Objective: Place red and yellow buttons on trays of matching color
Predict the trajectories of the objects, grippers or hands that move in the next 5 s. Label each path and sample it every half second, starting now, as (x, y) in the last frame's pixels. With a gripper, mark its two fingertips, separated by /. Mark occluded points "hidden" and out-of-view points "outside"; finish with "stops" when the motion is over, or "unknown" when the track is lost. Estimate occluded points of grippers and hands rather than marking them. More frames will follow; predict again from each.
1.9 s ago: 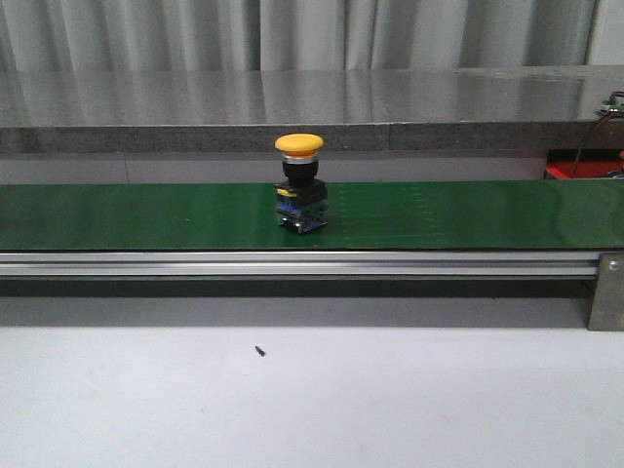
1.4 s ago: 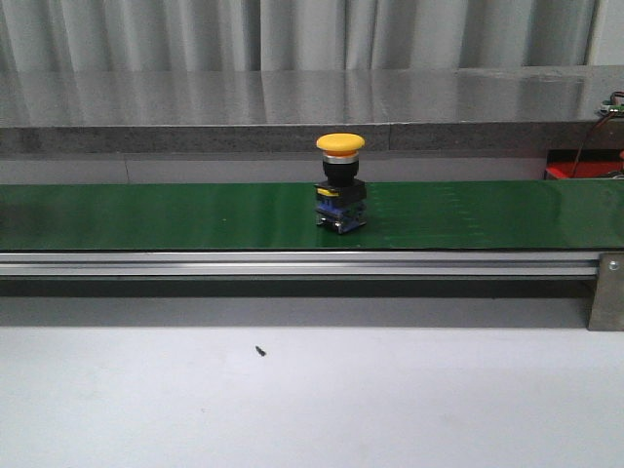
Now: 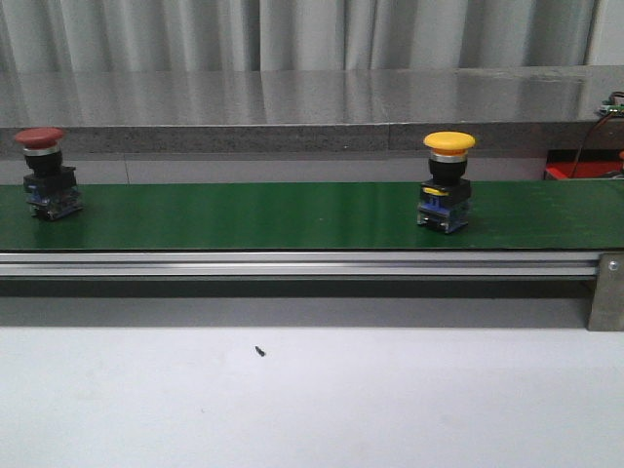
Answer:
yellow push button: (447, 182) (488, 182) (530, 181) (567, 181) hidden hidden hidden hidden hidden hidden hidden
red push button: (48, 174) (85, 174) (121, 174) (155, 173) (188, 173) (220, 173) (256, 173) (292, 172) (331, 172) (368, 172) (404, 171)
robot's right gripper: outside outside (529, 112)/(588, 117) (536, 180)/(578, 177) (622, 125)/outside outside outside outside outside outside (542, 94)/(585, 95)

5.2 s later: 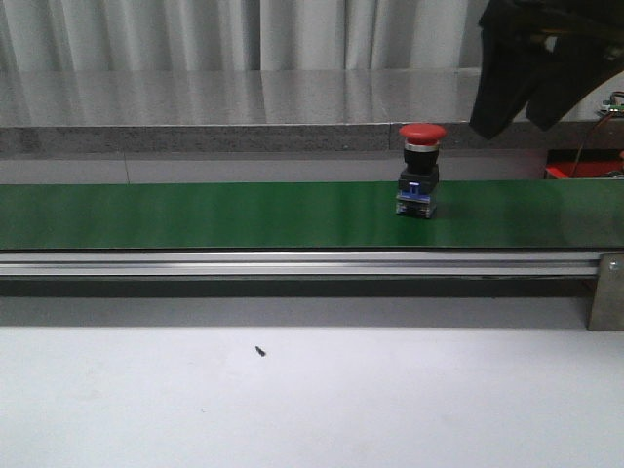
red push button: (419, 171) (455, 171) (490, 170) (617, 74) hidden hidden hidden hidden hidden hidden hidden
robot's right gripper: (480, 121)/(526, 118) (436, 142)/(483, 137) (461, 158)/(489, 154) (594, 53)/(622, 54) outside outside outside outside outside outside outside

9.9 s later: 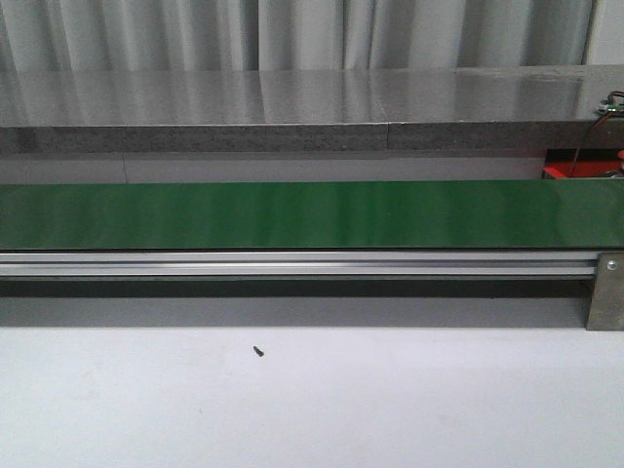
yellow push button: hidden hidden hidden hidden hidden hidden hidden hidden hidden (0, 200) (8, 180)

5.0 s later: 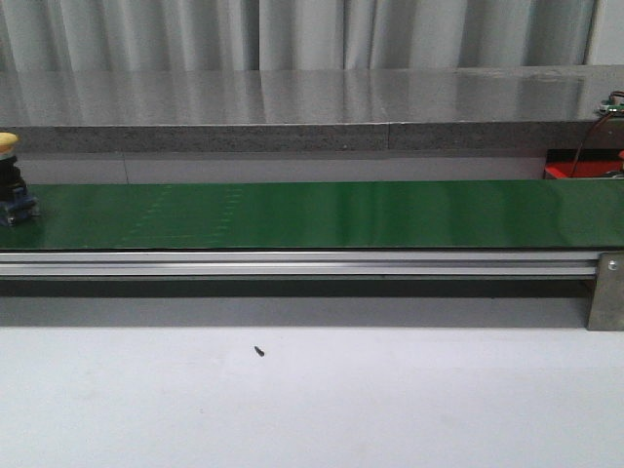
yellow push button: (8, 180) (36, 179) (70, 179) (106, 178) (141, 178) (178, 178) (214, 178) (251, 177) (287, 177) (322, 177) (359, 177)
yellow push button: hidden hidden hidden hidden hidden hidden hidden hidden hidden (1, 190) (19, 181)

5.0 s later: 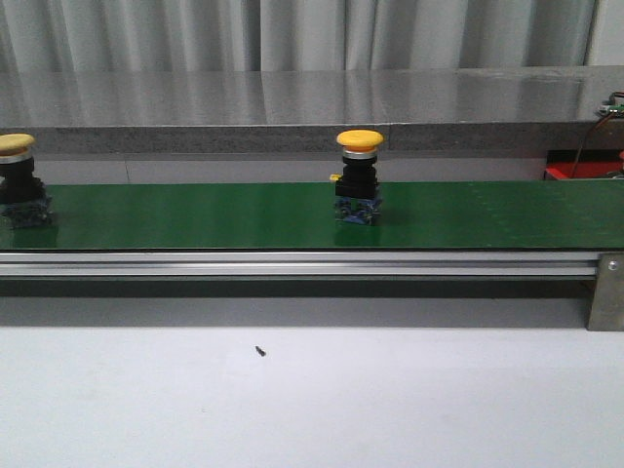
yellow push button: (359, 177) (397, 176) (435, 176) (473, 175) (510, 175) (539, 168) hidden hidden hidden hidden hidden
yellow push button: (19, 181) (55, 181) (91, 180) (128, 180) (163, 179) (197, 179) (235, 179) (273, 179) (312, 179) (349, 178) (378, 178)
robot's right gripper: outside outside (560, 58)/(612, 70) (494, 106)/(544, 110) (467, 143)/(512, 142) (507, 150)/(537, 147) outside outside outside outside outside

